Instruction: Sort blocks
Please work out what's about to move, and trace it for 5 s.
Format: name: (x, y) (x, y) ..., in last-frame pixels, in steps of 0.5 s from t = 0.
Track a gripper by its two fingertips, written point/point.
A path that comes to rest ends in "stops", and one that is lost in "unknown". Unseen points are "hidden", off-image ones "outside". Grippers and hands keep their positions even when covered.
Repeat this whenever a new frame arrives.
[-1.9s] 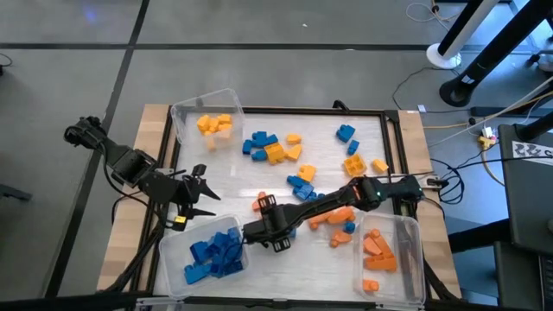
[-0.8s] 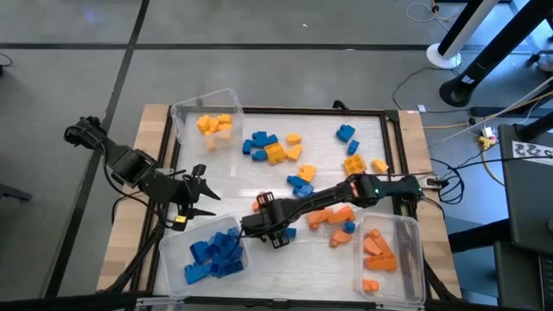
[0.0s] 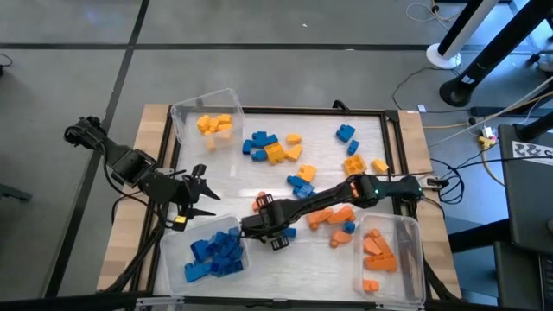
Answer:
orange block: hidden hidden hidden hidden (269, 198) (308, 237) (323, 254) (334, 240) (356, 237) (372, 243) (371, 246)
robot's left gripper: (220, 200)/(216, 214) (220, 200)/(215, 213) (210, 192)/(205, 206) (209, 187)/(205, 200) (216, 187)/(212, 201) (242, 190)/(240, 204) (250, 190)/(249, 203) (251, 190)/(251, 204) (252, 190)/(251, 203) (257, 171)/(259, 184) (264, 172)/(266, 184)
robot's right gripper: (270, 226)/(268, 218) (273, 215)/(270, 206) (266, 182)/(264, 173) (266, 194)/(263, 185) (286, 206)/(283, 196) (308, 232)/(305, 221) (326, 254)/(322, 243) (333, 243)/(328, 234) (368, 228)/(367, 217) (375, 252)/(375, 242) (372, 260)/(372, 247)

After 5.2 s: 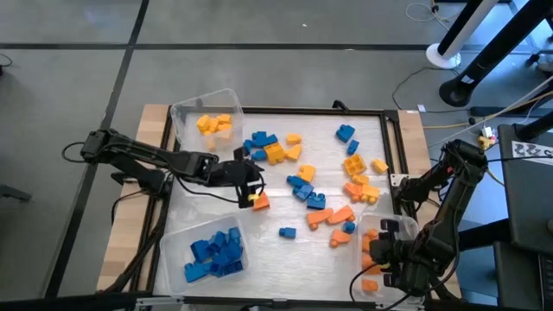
orange sloped block: (261, 202) (261, 202) (261, 202) (261, 202) hidden (262, 190) (263, 189) (263, 189) (264, 188) (278, 198) (306, 229)
robot's left gripper: (264, 172)/(266, 184) (267, 180)/(268, 192) (267, 193)/(266, 204) (263, 200)/(261, 211) (261, 201)/(258, 212) (261, 190)/(259, 200) (257, 184)/(255, 194) (258, 178)/(256, 188) (259, 181)/(259, 183) (269, 186)/(269, 188) (309, 227)/(308, 231)
robot's right gripper: (372, 260)/(372, 247) (378, 264)/(377, 251) (367, 268)/(365, 254) (359, 260)/(357, 245) (356, 260)/(355, 245) (355, 262)/(354, 246) (355, 262)/(354, 246) (355, 262)/(354, 246) (355, 262)/(354, 246) (355, 259)/(354, 244) (352, 253)/(352, 238)

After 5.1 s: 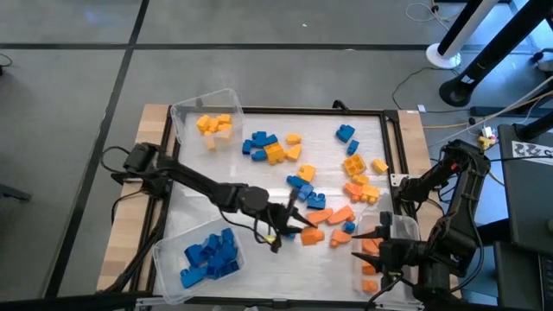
orange sloped block: (312, 236) (344, 252) (366, 260) (369, 249) (369, 249) (370, 248) (369, 242) (367, 237) stops
robot's left gripper: (315, 230)/(314, 233) (348, 246)/(346, 249) (371, 253)/(370, 257) (374, 241)/(372, 244) (375, 237)/(371, 246) (375, 237)/(371, 247) (373, 234)/(370, 243) (373, 238)/(370, 247) (350, 238)/(347, 247) (283, 226)/(280, 234) (290, 226)/(287, 234)
robot's right gripper: (352, 253)/(352, 238) (350, 240)/(353, 225) (354, 226)/(359, 211) (354, 227)/(358, 212) (354, 227)/(358, 212) (353, 230)/(357, 215) (353, 237)/(355, 222) (353, 238)/(355, 223) (354, 241)/(355, 225) (353, 242)/(354, 226) (349, 247)/(350, 233)

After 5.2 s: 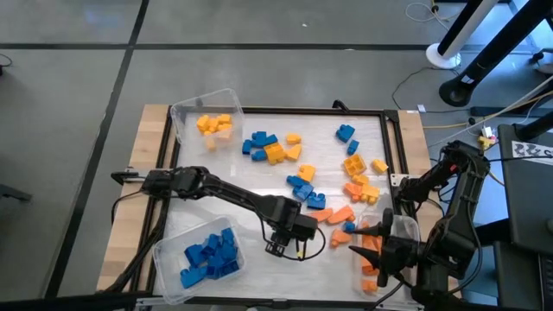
robot's left gripper: (289, 226)/(285, 236) (290, 217)/(286, 229) (298, 222)/(293, 234) (295, 223)/(290, 233) (290, 221)/(287, 227) (262, 212)/(261, 220) (226, 249)/(223, 259) (221, 253)/(219, 268) (223, 248)/(219, 264) (228, 232)/(225, 248) (229, 210)/(228, 224)
robot's right gripper: (349, 247)/(350, 232) (340, 235)/(343, 220) (330, 223)/(332, 209) (329, 222)/(331, 209) (330, 203)/(333, 190) (334, 182)/(337, 170) (329, 174)/(332, 162) (329, 177)/(332, 165) (332, 159)/(335, 148) (345, 129)/(351, 120) (339, 132)/(345, 125)

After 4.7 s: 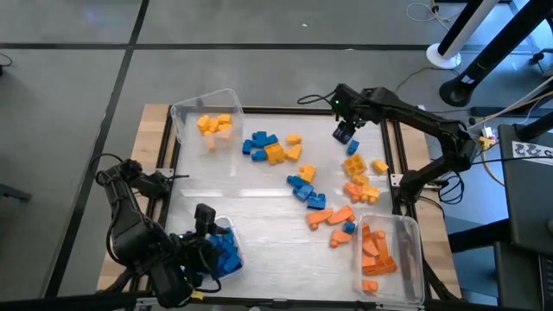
small blue block: (231, 263) (232, 263) (232, 263) (230, 266) (227, 275) (231, 281) (237, 290) stops
clear bin of blue blocks: (199, 259) (199, 259) (199, 259) (197, 260) (194, 263) (199, 274) (204, 278) stops
robot's left gripper: (230, 229)/(227, 245) (227, 202)/(227, 216) (228, 195)/(228, 208) (234, 196)/(233, 209) (236, 198)/(234, 210) stops
robot's right gripper: (345, 127)/(352, 119) (340, 132)/(346, 125) (340, 130)/(348, 125) (341, 127)/(350, 127) (337, 134)/(347, 133) (336, 132)/(345, 131) (332, 137)/(341, 134) (330, 127)/(339, 127) (324, 132)/(333, 131) (350, 150)/(359, 145) (359, 133)/(369, 130)

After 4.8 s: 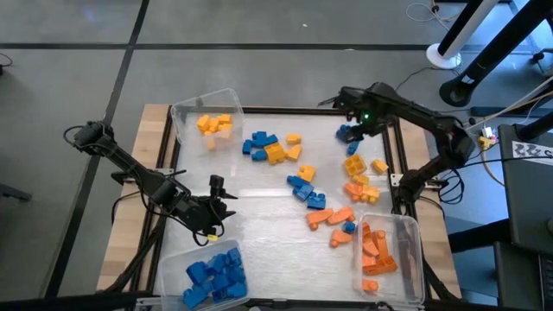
robot's right gripper: (361, 141)/(371, 137) (351, 137)/(360, 132) (350, 146)/(359, 144) (349, 147)/(359, 148) (352, 146)/(361, 146) (351, 142)/(361, 143) (351, 143)/(360, 144) (348, 145)/(358, 146) (346, 148)/(355, 149) stops

